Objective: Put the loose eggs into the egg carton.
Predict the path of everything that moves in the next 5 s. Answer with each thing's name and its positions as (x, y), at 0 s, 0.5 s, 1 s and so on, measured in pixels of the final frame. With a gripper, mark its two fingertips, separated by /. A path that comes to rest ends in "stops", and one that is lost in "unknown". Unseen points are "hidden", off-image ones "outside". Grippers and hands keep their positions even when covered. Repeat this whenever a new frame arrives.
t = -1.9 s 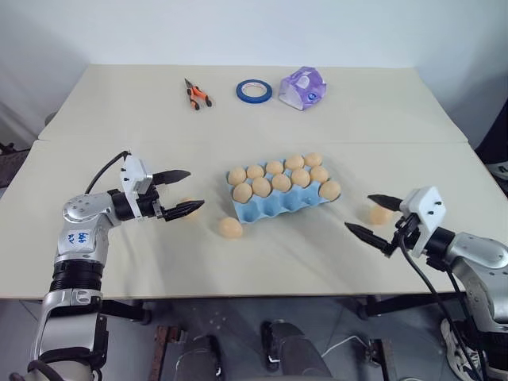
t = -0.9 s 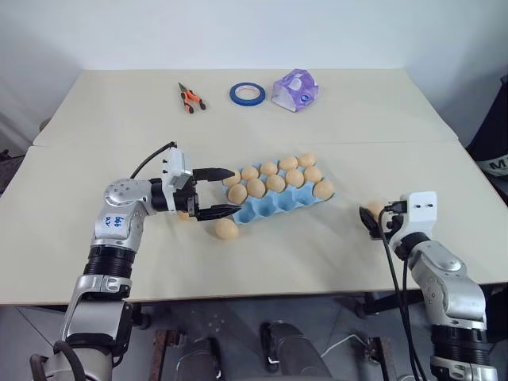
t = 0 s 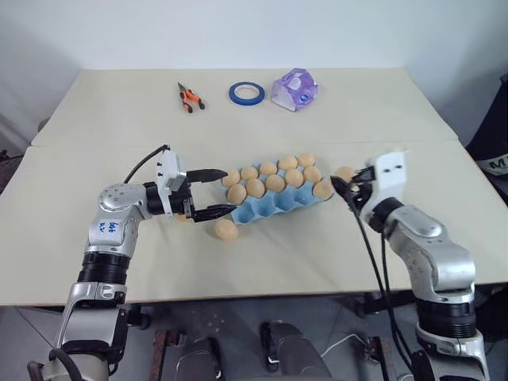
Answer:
brown egg: (345, 176) (325, 185) (317, 191) (311, 197) (311, 197) (312, 197) (312, 197) (315, 198) (321, 199) (324, 200) (325, 201)
brown egg: (226, 229) (228, 230) (229, 230) (230, 232) (230, 232) (231, 232) (231, 232) (232, 232) (241, 204) (282, 194) (303, 200)
brown egg: (185, 211) (188, 211) (189, 211) (190, 211) (190, 211) (190, 212) (191, 212) (191, 211) hidden hidden (202, 210)
brown egg: hidden (137, 190) (138, 190) (140, 190) (140, 190) (140, 191) (141, 191) (144, 190) (152, 188) stops
left gripper: (229, 174)/(237, 206) (226, 175)/(237, 208) (223, 174)/(235, 207) (214, 171)/(228, 202) (217, 189)/(234, 218) (220, 207)/(240, 234) (226, 219)/(246, 242) (239, 218)/(252, 235) (253, 190)/(267, 208) (293, 182)/(303, 200) (316, 174)/(331, 202)
right gripper: (354, 171)/(330, 176) (336, 176)/(312, 188) (332, 178)/(308, 196) (337, 181)/(313, 207) (341, 195)/(325, 225) (346, 208)/(337, 244) (349, 218)/(343, 256) (349, 221)/(341, 258) (349, 218)/(341, 256) (365, 209)/(351, 246) (375, 217)/(355, 252)

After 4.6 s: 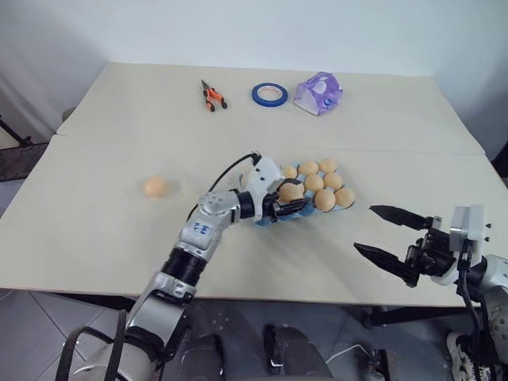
brown egg: (291, 193) (306, 202) (302, 206) stops
brown egg: hidden (202, 210) (200, 210) (199, 210) (202, 210) (198, 208) (213, 184) (248, 163) (279, 198) (280, 210) (280, 211)
left gripper: (302, 182)/(311, 199) (320, 171)/(336, 203) (290, 183)/(306, 216) (186, 196)/(209, 216) (178, 195)/(204, 209) (200, 196)/(217, 206) (223, 174)/(235, 186) (262, 154)/(271, 171) (294, 190)/(298, 211) (291, 169)/(298, 200) (201, 169)/(221, 190)
right gripper: (369, 207)/(353, 244) (376, 220)/(356, 254) (370, 213)/(351, 248) (364, 208)/(350, 244) (359, 205)/(348, 241) (360, 211)/(348, 246) (362, 214)/(349, 249) (366, 216)/(351, 250) (372, 223)/(354, 256) (372, 216)/(354, 250) (363, 220)/(352, 258)

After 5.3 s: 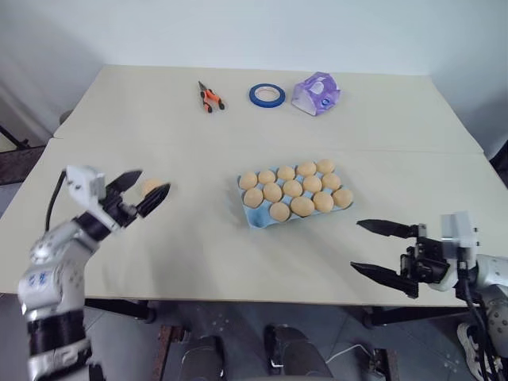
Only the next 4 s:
brown egg: (152, 189) (152, 189) (150, 190) (156, 191) (242, 156) (250, 185) (254, 209) (253, 217) (253, 217)
left gripper: (143, 170)/(171, 183) (134, 184)/(163, 194) (145, 174)/(173, 182) (156, 183)/(174, 188) (255, 147)/(264, 160) (265, 177)/(269, 193) (271, 182)/(275, 205) (241, 171)/(249, 198) (196, 180)/(206, 206)
right gripper: (356, 222)/(350, 263) (348, 226)/(343, 265) (347, 225)/(341, 263) (356, 230)/(348, 268) (358, 227)/(348, 264) (361, 234)/(347, 269) (362, 234)/(346, 270) (364, 223)/(349, 259) (367, 214)/(355, 250)

